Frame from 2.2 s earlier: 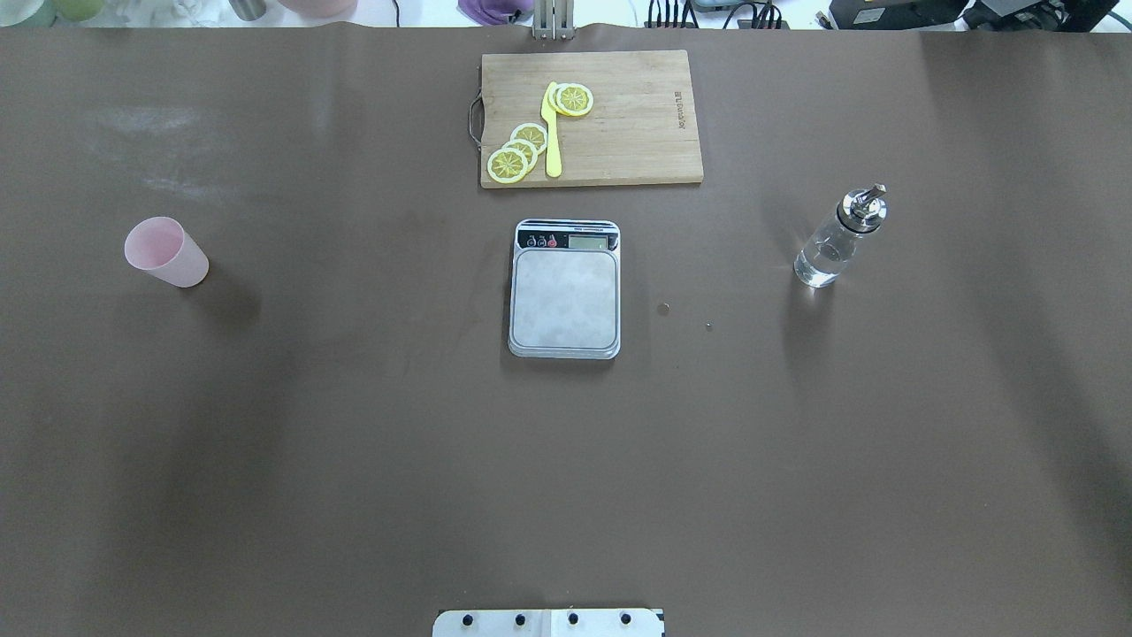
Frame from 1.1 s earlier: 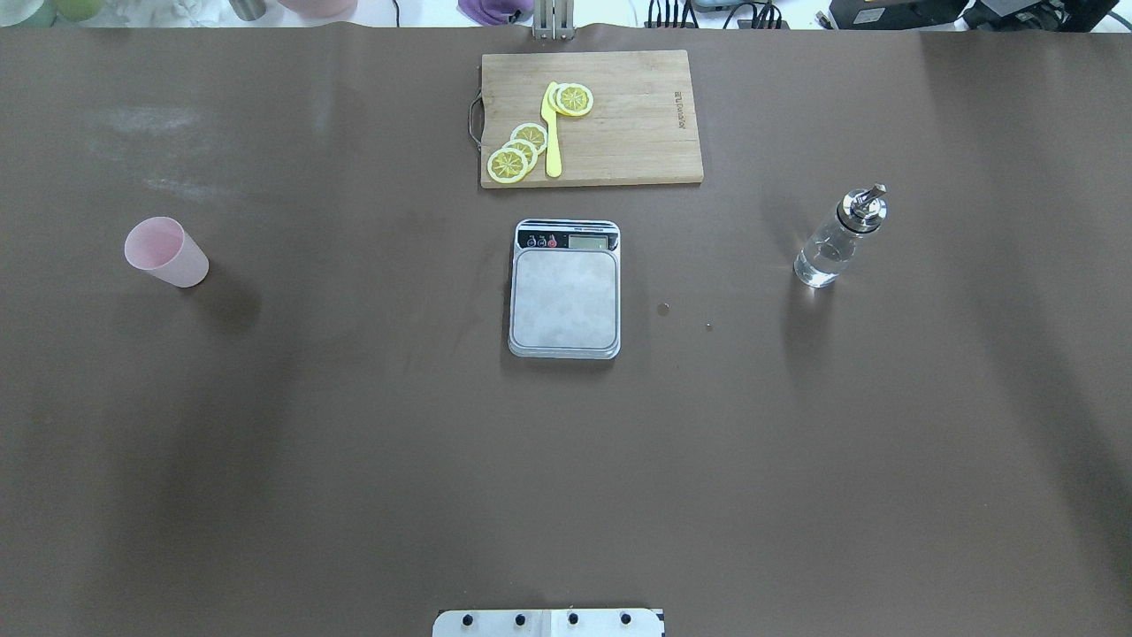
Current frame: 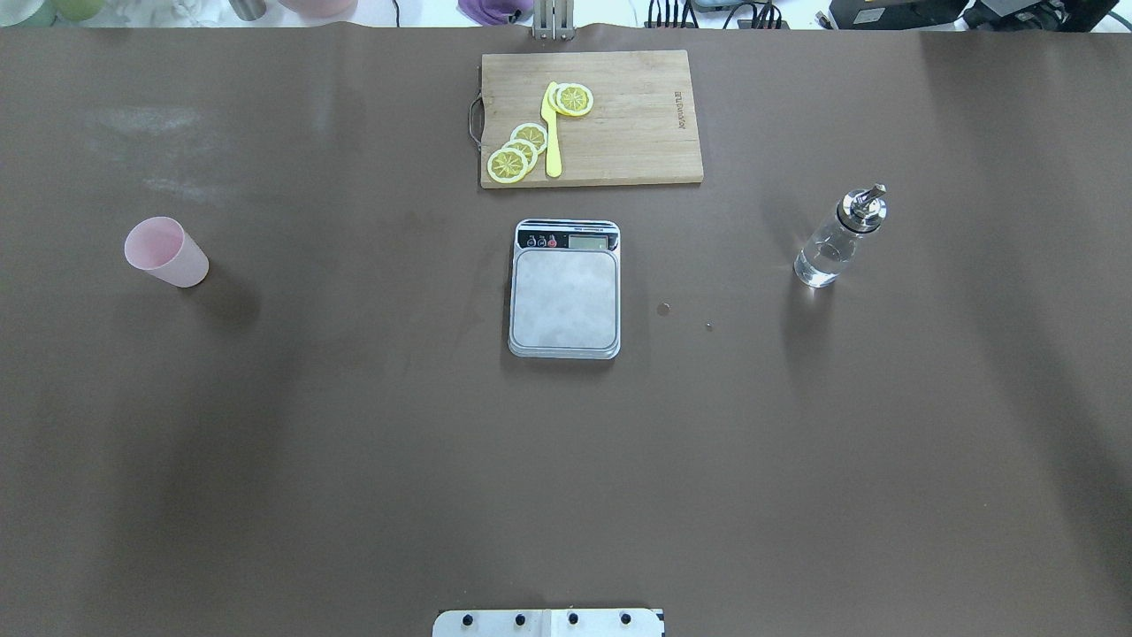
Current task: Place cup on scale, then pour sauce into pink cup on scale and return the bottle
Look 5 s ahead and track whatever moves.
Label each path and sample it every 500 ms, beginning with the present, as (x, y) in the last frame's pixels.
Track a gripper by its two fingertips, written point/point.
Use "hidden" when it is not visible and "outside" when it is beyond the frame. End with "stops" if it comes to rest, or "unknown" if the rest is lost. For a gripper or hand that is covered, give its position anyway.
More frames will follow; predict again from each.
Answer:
pink plastic cup: (166, 251) (166, 251) (166, 251) (166, 251) (166, 251) (166, 251) (166, 251) (166, 251) (167, 251) (171, 244) (198, 205)
robot's left gripper: outside outside outside outside/(2, 179) (18, 203)/(89, 189) (50, 215)/(120, 205) (64, 225)/(131, 218) (87, 244)/(152, 237) (107, 256)/(163, 252) (141, 255)/(145, 254) (162, 210)/(164, 210)

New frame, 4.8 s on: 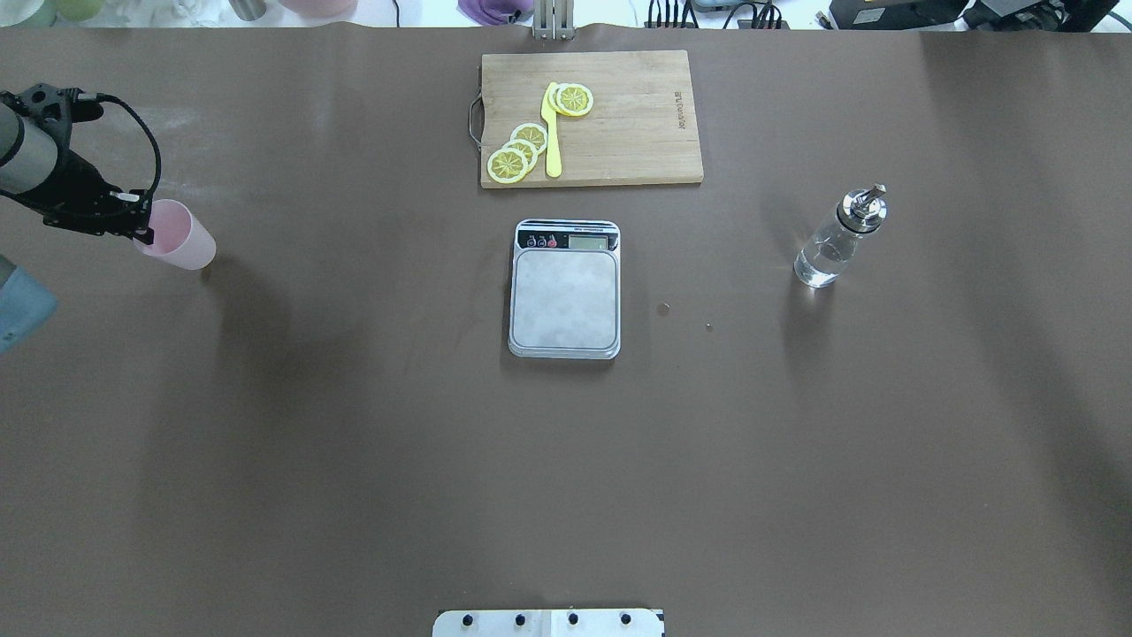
pink plastic cup: (175, 234) (221, 177) (335, 187) (446, 220) (500, 242) (549, 262) stops
robot's left gripper: (147, 240)/(149, 239) (184, 183)/(186, 183) (306, 197)/(308, 196) (416, 230)/(417, 229) (495, 242)/(496, 241) (518, 272)/(520, 271) (525, 286)/(527, 285) (529, 285)/(531, 284) (521, 280)/(530, 276) (500, 276)/(552, 250) (457, 237)/(521, 202)

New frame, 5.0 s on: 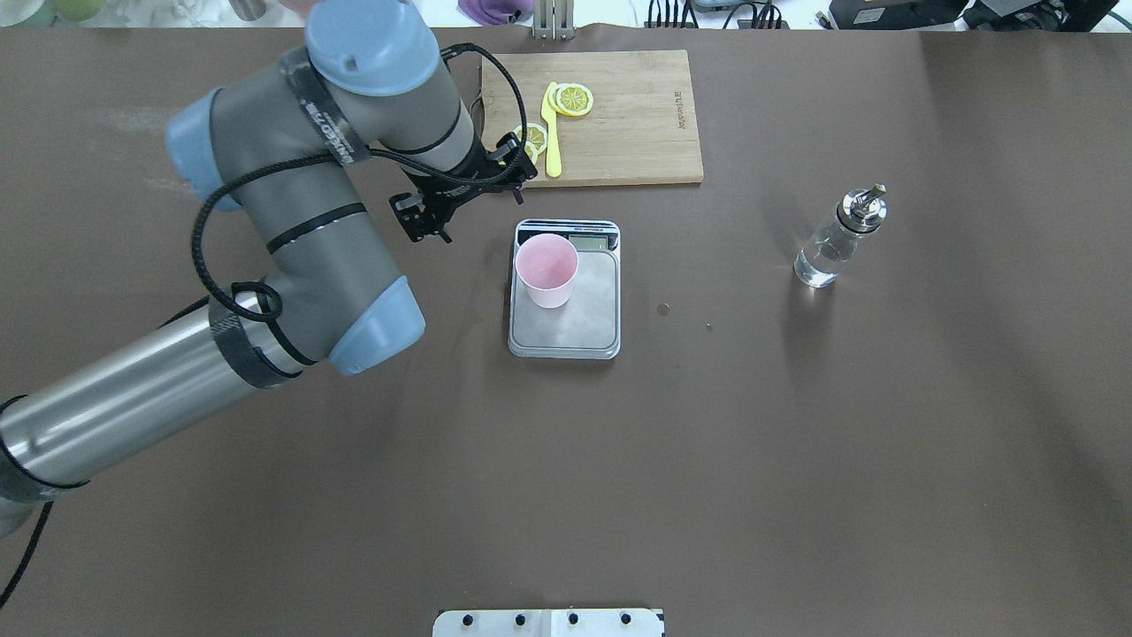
robot's left gripper: (453, 235)/(517, 200) (346, 205)/(415, 172) (325, 196)/(394, 164) stops
robot's right gripper: outside (1043, 221)/(1118, 222) (929, 257)/(996, 261) (858, 301)/(926, 298) (852, 307)/(922, 301) (830, 311)/(898, 301) (823, 308)/(888, 294) (819, 291)/(882, 275) (818, 265)/(881, 250) (799, 254)/(861, 239) (801, 252)/(862, 237)

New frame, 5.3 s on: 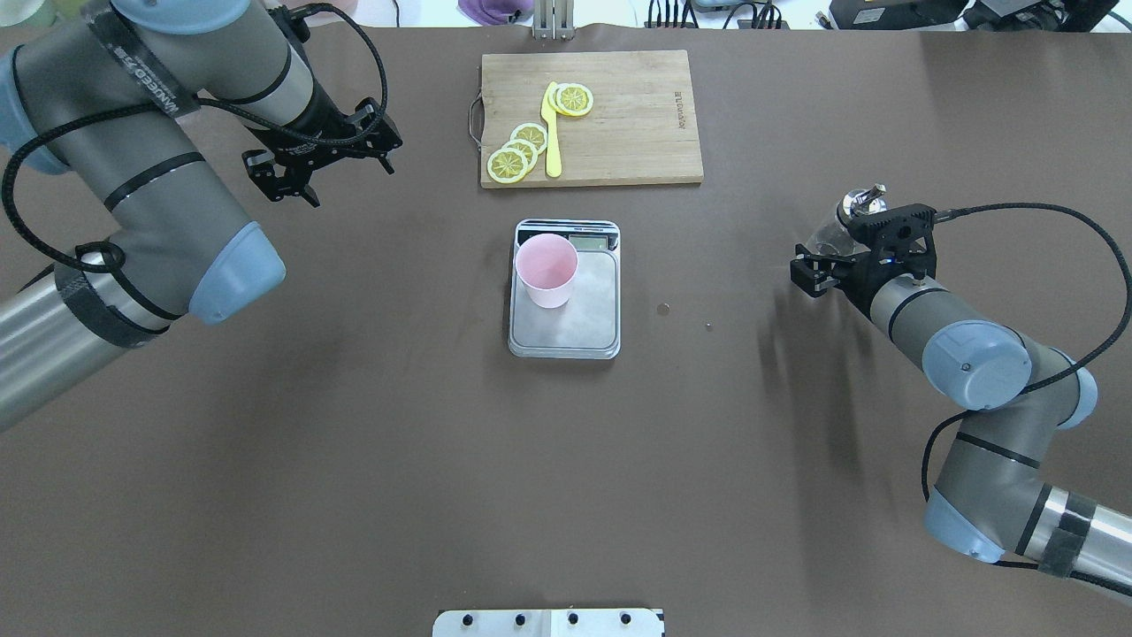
clear glass bottle with metal spout: (838, 237) (836, 230) (840, 202) (818, 168) (777, 179) (734, 204) (714, 223) (696, 240) (686, 242) (687, 237) (676, 232)
robot's left gripper: (318, 197)/(386, 168) (318, 198)/(386, 168) (317, 198)/(385, 169) (293, 190)/(362, 161) (179, 150)/(252, 128) (19, 145)/(98, 135) outside outside outside stops
robot's right gripper: (799, 250)/(860, 235) (802, 242)/(845, 232) (805, 212)/(849, 202) (793, 182)/(843, 164) (759, 196)/(808, 172) (726, 218)/(772, 191) (714, 238)/(753, 208) (693, 245)/(725, 214) (690, 245)/(718, 215) (698, 238)/(721, 208) (683, 234)/(703, 205)

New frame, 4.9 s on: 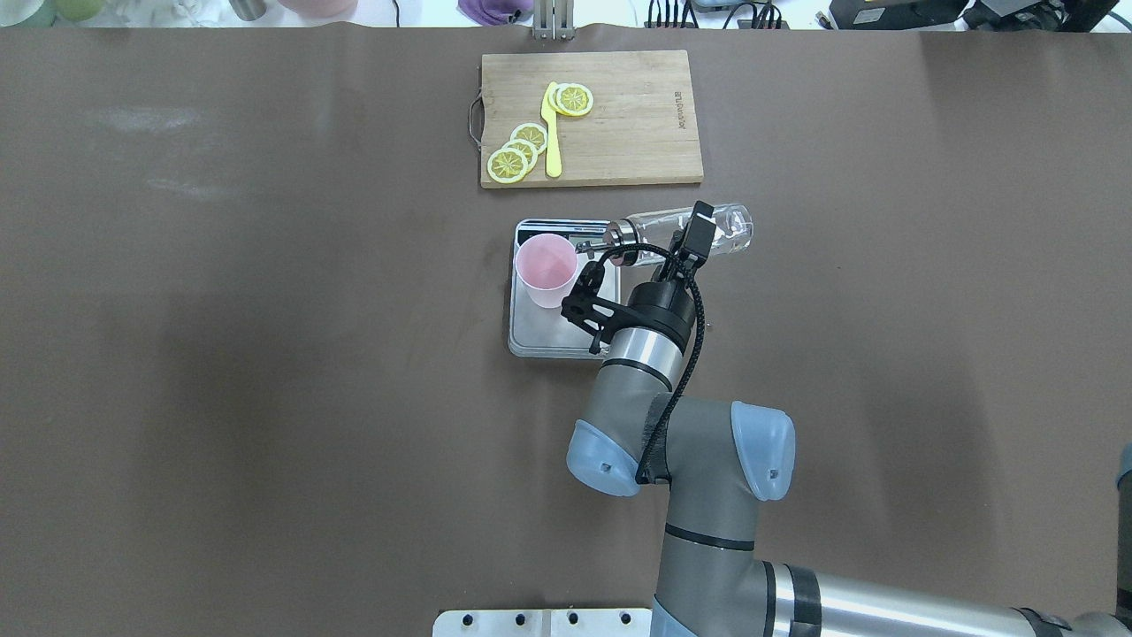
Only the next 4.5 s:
clear glass bottle with metal spout: (674, 235) (682, 221) (687, 212) (687, 206) (685, 201) (683, 197) (681, 190) (679, 184) (678, 192) (679, 202)
robot's right gripper: (684, 236)/(705, 206) (691, 223)/(709, 194) (697, 211)/(714, 182) (699, 205)/(714, 177) (696, 197)/(710, 170) (695, 188)/(708, 162) (692, 183)/(704, 158) (690, 174)/(703, 149) (687, 188)/(711, 163) (675, 204)/(711, 181)

